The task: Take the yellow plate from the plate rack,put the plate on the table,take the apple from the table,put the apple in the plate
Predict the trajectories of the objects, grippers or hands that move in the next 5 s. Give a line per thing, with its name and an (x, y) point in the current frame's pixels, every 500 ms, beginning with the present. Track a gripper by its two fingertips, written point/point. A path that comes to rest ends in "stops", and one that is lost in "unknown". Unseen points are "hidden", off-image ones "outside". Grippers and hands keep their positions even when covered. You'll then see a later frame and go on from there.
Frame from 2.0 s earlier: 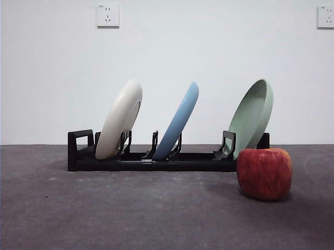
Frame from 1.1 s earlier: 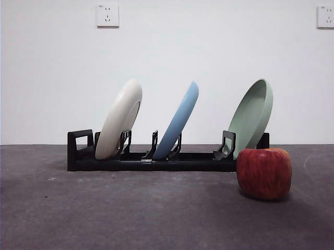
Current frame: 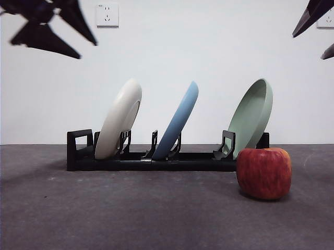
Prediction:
pale cream plate: (119, 119) (119, 119) (118, 116) (93, 44) (65, 20) (115, 130) (142, 188) (143, 191) stops
red apple: (264, 173) (264, 173) (264, 173) (264, 173) (264, 173) (264, 173) (264, 173) (264, 173) (264, 173) (264, 173) (242, 114)
left gripper: (80, 58)/(97, 44) (121, 90)/(139, 82) (131, 84)/(136, 84) (121, 15)/(126, 15) outside (183, 191)/(189, 192) (176, 166)/(203, 177) (168, 40)/(209, 38) outside outside outside
right gripper: (293, 36)/(321, 58) (293, 37)/(321, 58) (293, 37)/(322, 58) (294, 37)/(322, 58) (294, 38)/(322, 59) (294, 38)/(323, 59) (289, 35)/(324, 63) (262, 50)/(311, 75) (237, 129)/(287, 130) (241, 185)/(288, 173) (218, 127)/(265, 117)

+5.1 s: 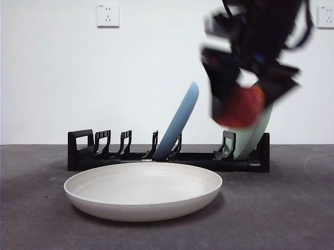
red apple: (239, 106) (144, 109) (147, 167) (147, 172) stops
left gripper: outside outside outside outside outside outside (80, 2)/(84, 1) (35, 18)/(39, 15) outside outside outside
right gripper: (215, 118)/(262, 108) (117, 121)/(166, 119) (121, 184)/(171, 174) (120, 178)/(171, 172) (114, 148)/(170, 152) (154, 34)/(200, 50) (257, 5)/(260, 7) (270, 48)/(273, 52) (291, 87)/(293, 92) stops

